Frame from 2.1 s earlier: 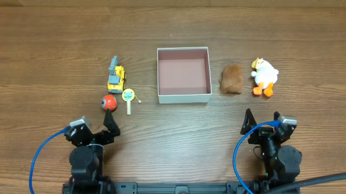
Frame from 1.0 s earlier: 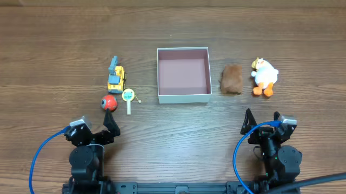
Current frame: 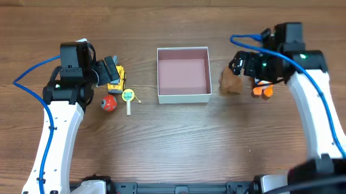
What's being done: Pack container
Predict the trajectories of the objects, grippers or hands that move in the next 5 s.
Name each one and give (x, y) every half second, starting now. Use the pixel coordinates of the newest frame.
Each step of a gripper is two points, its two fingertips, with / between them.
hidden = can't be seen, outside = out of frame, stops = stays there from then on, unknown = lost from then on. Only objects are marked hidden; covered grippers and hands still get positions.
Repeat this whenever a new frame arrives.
brown plush toy: (232, 79) (232, 79) (203, 50) (172, 71) stops
white plush duck: (264, 77) (264, 77) hidden (264, 77) (264, 77) (264, 77) (240, 75) (216, 73) (196, 73) stops
robot's left gripper: (85, 75)/(112, 66) (85, 77)/(112, 67) (85, 77)/(112, 67) (85, 77)/(112, 67) (85, 77)/(112, 67) (85, 77)/(112, 67) (85, 77)/(112, 68) (85, 77)/(112, 67) (85, 77)/(112, 67) (87, 77)/(114, 67) (103, 79)/(123, 79)
robot's right gripper: (231, 66)/(256, 71) (225, 81)/(236, 84) (205, 57)/(208, 57) (169, 75)/(179, 74) (166, 65)/(192, 60) (255, 63)/(278, 73) (263, 83)/(264, 84) (196, 72)/(197, 72) (190, 72)/(209, 71) (249, 37)/(280, 46) (277, 47)/(300, 65)

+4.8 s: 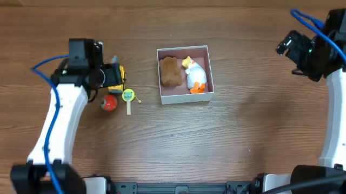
yellow toy excavator: (116, 76) (116, 76) (116, 73) (120, 62) (159, 69) (188, 81) (186, 79) (186, 80) (186, 85) stops
robot's left gripper: (98, 77)/(119, 73) (108, 86)/(125, 87) (109, 82)/(123, 83) (109, 77)/(123, 78) (154, 59)/(168, 66) (172, 81)/(177, 95) (169, 78)/(173, 92) (176, 71)/(180, 86) (167, 69)/(177, 93) (108, 55)/(140, 76) (91, 89)/(120, 89)
robot's right gripper: (279, 47)/(302, 65) (277, 48)/(300, 67) (276, 50)/(299, 69) (276, 51)/(299, 69) (275, 53)/(298, 71) (274, 56)/(298, 74) (274, 58)/(297, 77) (274, 59)/(297, 78) stops

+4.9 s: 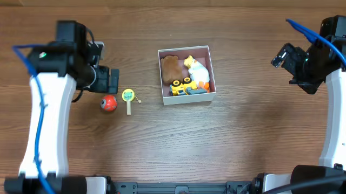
red ball: (109, 103) (109, 97) (110, 91) (123, 70) (184, 61) (185, 63) (185, 63) (185, 63) (185, 63) hidden hidden
yellow rattle drum with wooden handle: (129, 100) (129, 100) (129, 100) (129, 100) (129, 100) (129, 100) (129, 100) (129, 100) (127, 85) (157, 77) (186, 75)
robot's left gripper: (87, 84)/(117, 85) (104, 101)/(123, 101) (104, 107)/(113, 107) (122, 67)/(130, 68) (185, 58)/(191, 61) (172, 53)/(196, 63) (123, 89)/(143, 90) (123, 111)/(138, 111) (128, 107)/(129, 107) (176, 66)/(177, 66) (173, 78)/(187, 91)

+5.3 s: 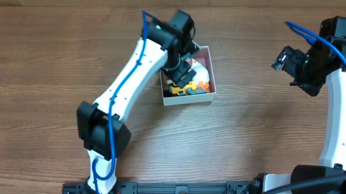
robot's left gripper: (166, 67)/(187, 84) (53, 64)/(94, 62) (36, 73)/(80, 65) (36, 73)/(80, 65) (36, 73)/(80, 66) (36, 73)/(80, 66) (36, 73)/(80, 66) (57, 65)/(93, 58) (81, 117)/(110, 112) (86, 118)/(113, 114) (86, 118)/(113, 114)
robot's right gripper: (273, 66)/(298, 84) (292, 62)/(327, 70) (290, 82)/(325, 90) (287, 82)/(323, 89) (254, 116)/(282, 118) (247, 117)/(273, 119) (245, 121)/(270, 123) stops

